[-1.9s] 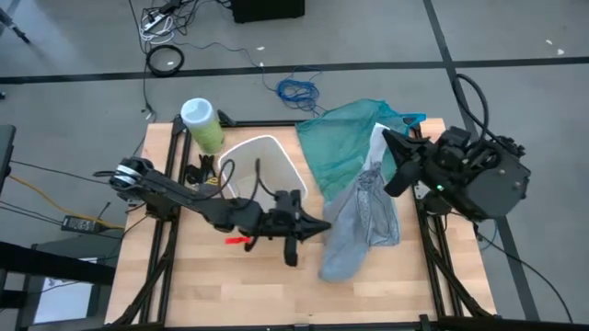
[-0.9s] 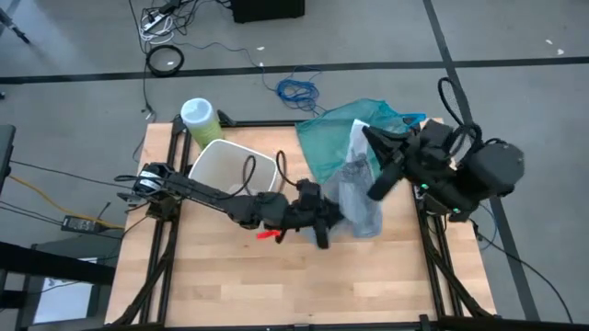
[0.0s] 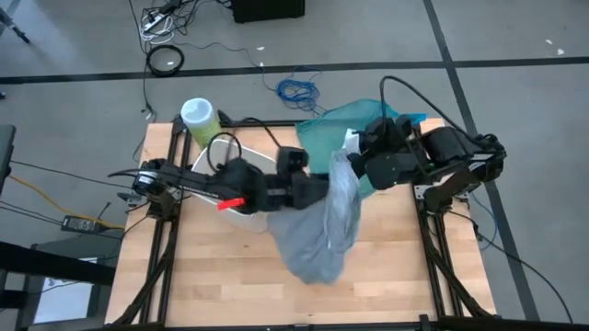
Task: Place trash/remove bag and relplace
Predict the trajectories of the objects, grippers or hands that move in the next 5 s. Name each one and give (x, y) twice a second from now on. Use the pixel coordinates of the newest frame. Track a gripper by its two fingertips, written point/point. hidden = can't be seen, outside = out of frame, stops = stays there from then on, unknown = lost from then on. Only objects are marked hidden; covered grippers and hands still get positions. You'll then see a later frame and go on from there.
gray drawstring trash bag: (318, 221) (336, 219) (338, 217) (339, 216) (338, 219) stops
robot's left gripper: (333, 185)/(333, 185) (319, 209)/(319, 209) (326, 255)/(326, 255) (323, 246)/(323, 246) (311, 238)/(311, 238) (311, 243)/(311, 243) (312, 238)/(312, 238) (312, 236)/(312, 236) (317, 236)/(317, 236) stops
robot's right gripper: (354, 133)/(354, 133) (354, 136)/(354, 136) (354, 122)/(354, 122) (350, 130)/(351, 129) (354, 157)/(359, 149) (364, 192)/(366, 186) (382, 233)/(383, 231) (380, 245)/(383, 244) (384, 245)/(391, 242) (382, 235)/(384, 234) (382, 224)/(382, 224)

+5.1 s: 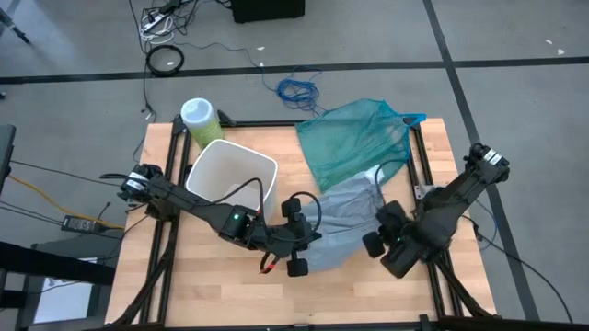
gray drawstring trash bag: (338, 222) (338, 220) (337, 221) (334, 229) (324, 218) (330, 225) (329, 229) (325, 227) (327, 228) (321, 225) (320, 220)
robot's left gripper: (321, 235)/(321, 236) (320, 241)/(320, 242) (320, 242)/(320, 242) (331, 242)/(331, 242) (335, 248)/(335, 248) (315, 249)/(315, 249) (303, 245)/(303, 246) (288, 243)/(288, 244) stops
robot's right gripper: (381, 228)/(382, 228) (376, 243)/(387, 239) (371, 224)/(376, 222) (355, 240)/(355, 240) (340, 225)/(340, 225) (362, 223)/(362, 223) (374, 206)/(378, 196) (378, 218)/(384, 211) (382, 274)/(386, 270) (356, 218)/(360, 215) (345, 185)/(349, 182)

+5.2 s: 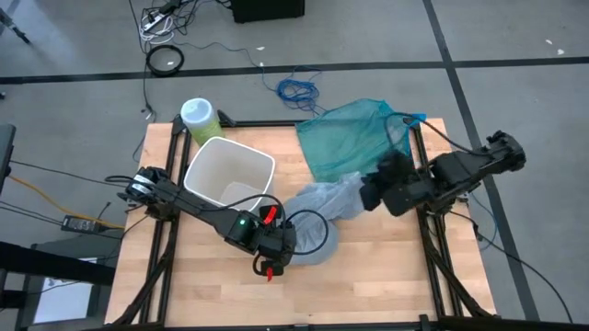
gray drawstring trash bag: (320, 218) (320, 218) (320, 218) (321, 219) (322, 219) (327, 215) (335, 206) (345, 200) (355, 197) (358, 237) (352, 213)
robot's left gripper: (285, 240)/(285, 240) (286, 237)/(286, 237) (286, 237)/(286, 237) (286, 237)/(287, 237) (287, 236)/(287, 236) (285, 241)/(286, 241) (286, 243)/(286, 244) (286, 244)/(286, 245) (314, 224)/(314, 224) (323, 182)/(324, 182) (293, 153)/(293, 153)
robot's right gripper: (360, 179)/(364, 176) (368, 208)/(372, 206) (367, 210)/(371, 208) (360, 205)/(365, 203) (358, 209)/(358, 209) (365, 192)/(365, 192) (378, 153)/(378, 153) (389, 130)/(389, 130) (395, 163)/(395, 163) (405, 201)/(405, 201) (389, 173)/(389, 173)

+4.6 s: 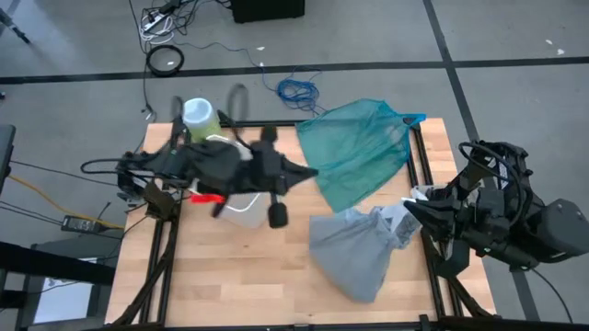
gray drawstring trash bag: (358, 247) (351, 204) (349, 209) (348, 224) (358, 238) (389, 260) (412, 277) (395, 269) (378, 261) (373, 259) (378, 264)
robot's left gripper: (317, 173)/(317, 174) (286, 144)/(286, 145) (252, 117)/(252, 117) (241, 110)/(241, 110) (244, 118)/(244, 118) (247, 118)/(247, 119) (270, 140)/(270, 141) (271, 139)/(271, 139) (271, 136)/(271, 136) (271, 137)/(272, 137) (271, 141)/(271, 141)
robot's right gripper: (407, 201)/(407, 201) (381, 149)/(381, 149) (349, 197)/(349, 197) (422, 251)/(422, 251) (442, 254)/(442, 254) (525, 280)/(525, 280) (428, 251)/(428, 251) (391, 239)/(393, 236) (352, 181)/(364, 169) (379, 235)/(386, 224) (367, 202)/(374, 197)

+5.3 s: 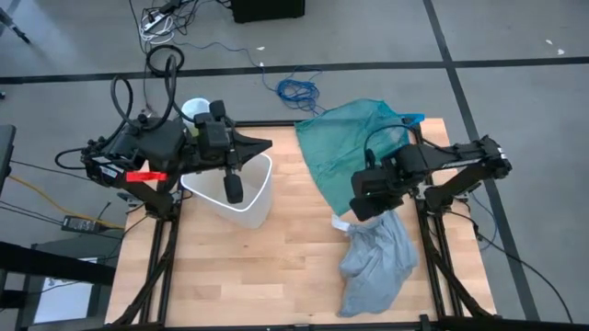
gray drawstring trash bag: (378, 262) (378, 259) (378, 258) (378, 259) (368, 246) (358, 232) (348, 219) (349, 226) (347, 225) (352, 229) (352, 228)
robot's left gripper: (271, 142)/(271, 143) (268, 151)/(269, 152) (282, 174)/(282, 174) (330, 168)/(330, 169) (340, 200)/(340, 200) (337, 192)/(337, 192) (343, 186)/(343, 186) (329, 176)/(329, 177) (327, 163)/(327, 164) (328, 168)/(329, 169) (328, 178)/(328, 178)
robot's right gripper: (373, 212)/(380, 209) (372, 188)/(379, 186) (373, 183)/(378, 181) (370, 186)/(374, 183) (353, 168)/(357, 167) (344, 151)/(348, 151) (313, 134)/(315, 135) (317, 160)/(319, 159) (337, 183)/(338, 182) (347, 186)/(353, 179) (368, 175)/(385, 167)

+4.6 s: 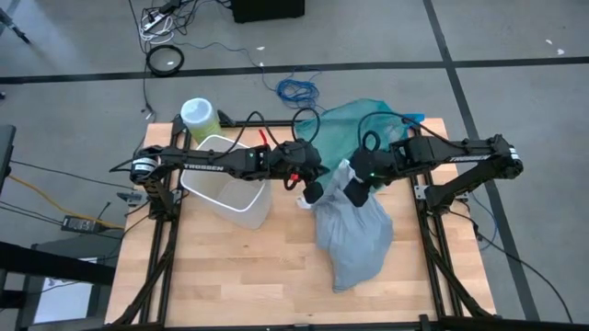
teal trash bag: (352, 149) (352, 149) (352, 149) (352, 149) (352, 149) (351, 149) (347, 148) (350, 128) (327, 71) (293, 95) (292, 101)
robot's left gripper: (329, 170)/(329, 170) (328, 181)/(328, 181) (318, 163)/(318, 164) (300, 153)/(300, 154) (301, 152)/(301, 153) (301, 152)/(301, 152) (300, 152)/(300, 153) (284, 127)/(284, 127) (232, 118)/(232, 118) (196, 117)/(196, 117) (200, 146)/(200, 146)
robot's right gripper: (347, 187)/(357, 176) (373, 160)/(391, 157) (397, 139)/(412, 143) (394, 123)/(410, 129) (398, 118)/(412, 125) (391, 123)/(403, 131) (384, 131)/(385, 132) (364, 88)/(364, 88) (330, 68)/(330, 68) (306, 72)/(306, 72) (320, 66)/(320, 66)

